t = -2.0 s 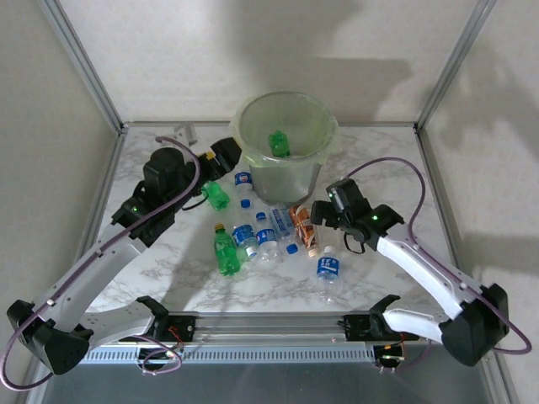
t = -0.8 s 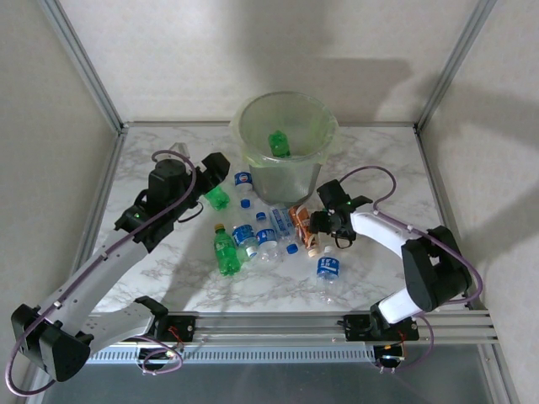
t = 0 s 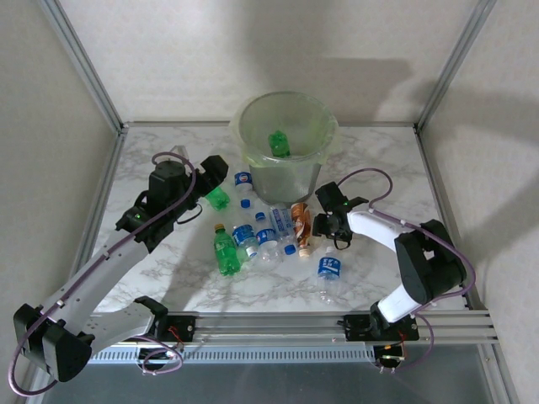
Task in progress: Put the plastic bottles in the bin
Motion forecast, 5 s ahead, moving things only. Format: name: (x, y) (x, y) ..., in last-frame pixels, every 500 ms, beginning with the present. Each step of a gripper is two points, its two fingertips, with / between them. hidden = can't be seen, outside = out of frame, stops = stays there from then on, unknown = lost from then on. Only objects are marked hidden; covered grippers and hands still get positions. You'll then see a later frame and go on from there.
clear plastic bottle: (330, 225) (335, 216) (352, 175) (336, 150) (320, 125) (306, 115) (296, 127) (286, 139) (280, 146) stops
robot's left gripper: (203, 176)/(222, 161) (203, 178)/(220, 163) (202, 178)/(219, 162) (198, 176)/(215, 161) (194, 177)/(210, 161) (191, 182)/(208, 164) (189, 195)/(207, 178) (195, 187)/(212, 171) (199, 192)/(216, 178) (202, 192)/(216, 181) (201, 193)/(213, 183)
robot's right gripper: (320, 231)/(338, 234) (326, 220)/(343, 224) (340, 180)/(358, 186) (327, 120)/(346, 125) (304, 113)/(323, 117) (298, 115)/(325, 119) (272, 131)/(300, 129) (262, 182)/(287, 177) (260, 185)/(285, 181) stops

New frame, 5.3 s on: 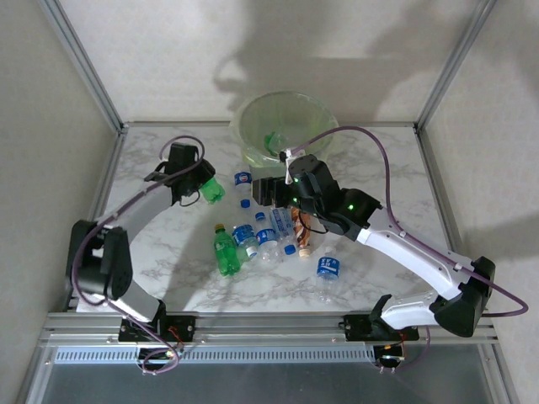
green bottle with yellow cap: (207, 183) (218, 169) (229, 156) (234, 149) (238, 149) (246, 143) (274, 114) (295, 114) (291, 150) stops
robot's left gripper: (195, 182)/(208, 171) (195, 160)/(203, 146) (220, 154)/(226, 141) (228, 148)/(232, 136) (234, 149)/(237, 138) (233, 152)/(239, 135) (219, 141)/(229, 127) (217, 154)/(228, 139) (212, 158)/(225, 141) (201, 176)/(215, 162) (208, 202)/(225, 189)
robot's right gripper: (256, 185)/(281, 181) (251, 185)/(276, 181) (234, 185)/(259, 179) (225, 177)/(250, 171) (227, 175)/(247, 171) (230, 175)/(247, 172) (265, 130)/(286, 132) (285, 128)/(308, 128) (294, 121)/(324, 123) (281, 154)/(311, 151) (284, 179)/(311, 178)

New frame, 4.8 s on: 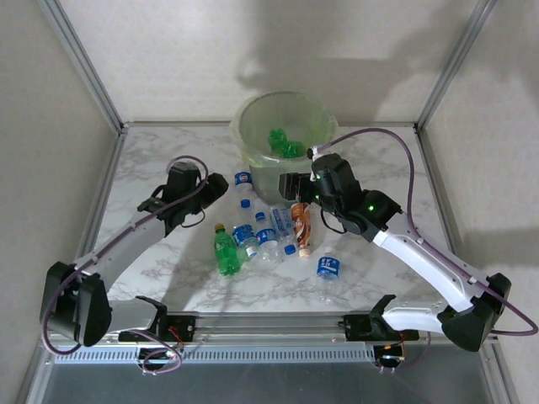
green bottle with yellow cap: (226, 252) (226, 252) (226, 252) (226, 252) (227, 251) (226, 251) (224, 245) (227, 220) (231, 193) (234, 186) (238, 184)
robot's left gripper: (207, 196)/(222, 183) (208, 210)/(224, 199) (202, 227)/(218, 217) (205, 232)/(221, 222) (207, 236)/(221, 227) (209, 236)/(219, 230) (209, 228)/(216, 223) (213, 183)/(219, 178) (219, 169)/(223, 163) (221, 165)/(225, 158) (220, 167)/(226, 157)
robot's right gripper: (284, 178)/(311, 177) (280, 184)/(307, 183) (275, 189)/(302, 188) (274, 190)/(300, 189) (271, 191)/(297, 190) (269, 192)/(295, 190) (263, 197)/(288, 194) (239, 207)/(265, 199) (228, 215)/(250, 205) (228, 215)/(245, 207) (230, 212)/(244, 206)

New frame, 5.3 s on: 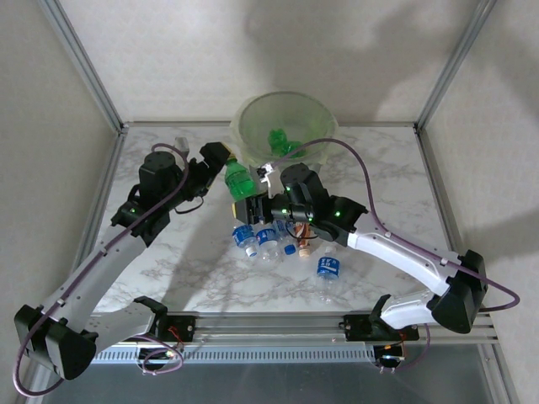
green bottle with yellow cap: (240, 183) (271, 143) (307, 100) (307, 121) (306, 141) stops
blue-label bottle with white cap: (328, 275) (328, 275) (328, 275) (328, 275) (328, 275) (328, 275) (328, 275) (328, 275) (327, 275) (326, 270) (311, 245)
robot's left gripper: (216, 170)/(228, 149) (203, 165)/(217, 146) (200, 180)/(215, 162) (200, 183)/(216, 164) (201, 183)/(217, 165) (206, 188)/(221, 172) (206, 192)/(221, 175) (207, 192)/(222, 176) (207, 193)/(222, 177) (208, 193)/(223, 177) (213, 186)/(226, 172)
robot's right gripper: (234, 208)/(249, 202) (275, 144)/(294, 144) (291, 120)/(312, 122) (296, 127)/(320, 129) (300, 125)/(329, 128) (316, 194)/(345, 198) (317, 247)/(347, 255) (316, 259)/(343, 267) (319, 264)/(340, 271) (319, 262)/(336, 268) (301, 233)/(319, 236)

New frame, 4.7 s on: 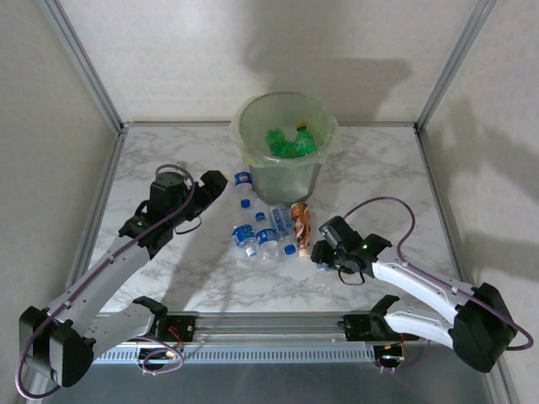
blue-label bottle with white cap: (326, 266) (302, 231) (285, 214) (273, 155) (288, 115) (276, 136) (266, 152) stops
robot's left gripper: (209, 193)/(224, 178) (215, 176)/(227, 163) (219, 178)/(231, 167) (218, 191)/(230, 179) (218, 194)/(229, 182) (217, 196)/(229, 183) (216, 205)/(229, 190) (219, 219)/(237, 203) (223, 231)/(241, 217) (227, 231)/(245, 218) (227, 232)/(244, 221)
robot's right gripper: (318, 255)/(335, 261) (289, 219)/(307, 219) (272, 205)/(291, 201) (259, 144)/(282, 141) (278, 102)/(301, 104) (271, 114)/(295, 114) (266, 118)/(294, 118) (259, 161)/(288, 155) (266, 184)/(293, 178) (263, 190)/(291, 184) (262, 191)/(290, 185)

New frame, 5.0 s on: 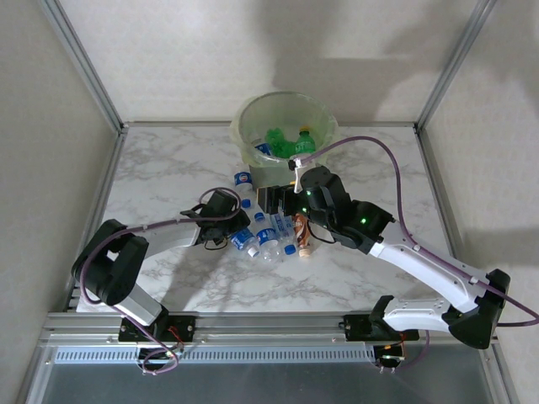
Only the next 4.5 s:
blue-label bottle with white cap: (238, 235) (237, 236) (237, 214) (235, 186) (237, 178) (236, 177) (235, 176) (237, 175) (247, 165) (270, 136)
robot's left gripper: (227, 232)/(244, 221) (227, 232)/(242, 222) (227, 207)/(241, 196) (231, 176)/(238, 164) (235, 167)/(238, 158) (236, 168)/(236, 159) (235, 165)/(233, 158) (235, 166)/(234, 159) (229, 165)/(233, 154) (199, 159)/(211, 142)
robot's right gripper: (262, 191)/(290, 185) (261, 191)/(289, 186) (260, 190)/(288, 184) (254, 188)/(283, 181) (239, 191)/(264, 184) (230, 191)/(251, 185) (226, 193)/(243, 188) (227, 193)/(240, 189) (234, 187)/(248, 184) (264, 140)/(282, 140)

